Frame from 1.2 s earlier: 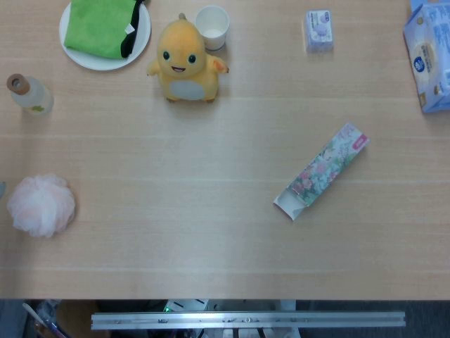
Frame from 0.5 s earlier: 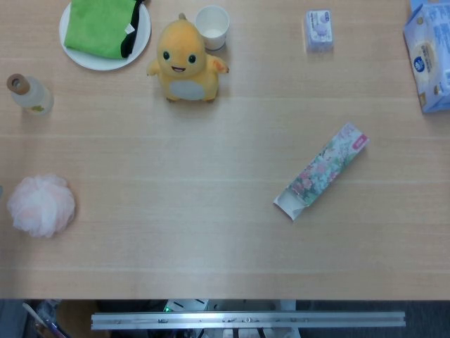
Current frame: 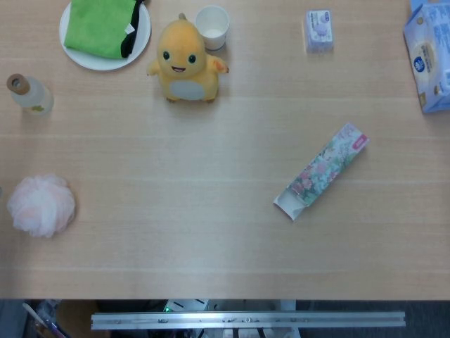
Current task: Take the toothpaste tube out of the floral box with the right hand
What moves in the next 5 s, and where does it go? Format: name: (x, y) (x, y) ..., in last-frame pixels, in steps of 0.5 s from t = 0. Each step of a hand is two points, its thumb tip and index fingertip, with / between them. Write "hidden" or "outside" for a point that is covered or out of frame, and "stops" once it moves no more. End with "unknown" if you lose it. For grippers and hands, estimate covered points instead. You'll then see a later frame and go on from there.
floral toothpaste box: (323, 170) (323, 170) (323, 170) (323, 170) (323, 170) (323, 170) (323, 170) (326, 170) (338, 160) (364, 144) (388, 142)
right hand: outside (426, 176)/(414, 115) (379, 161)/(349, 112) (350, 173)/(311, 133) (338, 182)/(294, 148) (333, 183)/(289, 153) (332, 185)/(293, 157) (335, 182)/(304, 156) (346, 171)/(322, 144) (372, 158)/(351, 126) (401, 158)/(379, 123)

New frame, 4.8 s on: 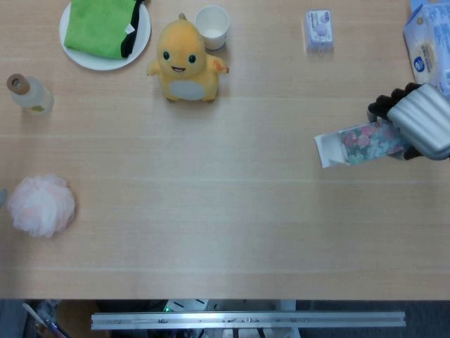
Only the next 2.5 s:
floral toothpaste box: (381, 139) (399, 146) (404, 145) (398, 146) (373, 143) (363, 142)
right hand: (391, 155)/(370, 120) (415, 163)/(392, 127) (421, 160)/(396, 127) (419, 163)/(389, 123) (408, 166)/(364, 108) (398, 160)/(365, 92)

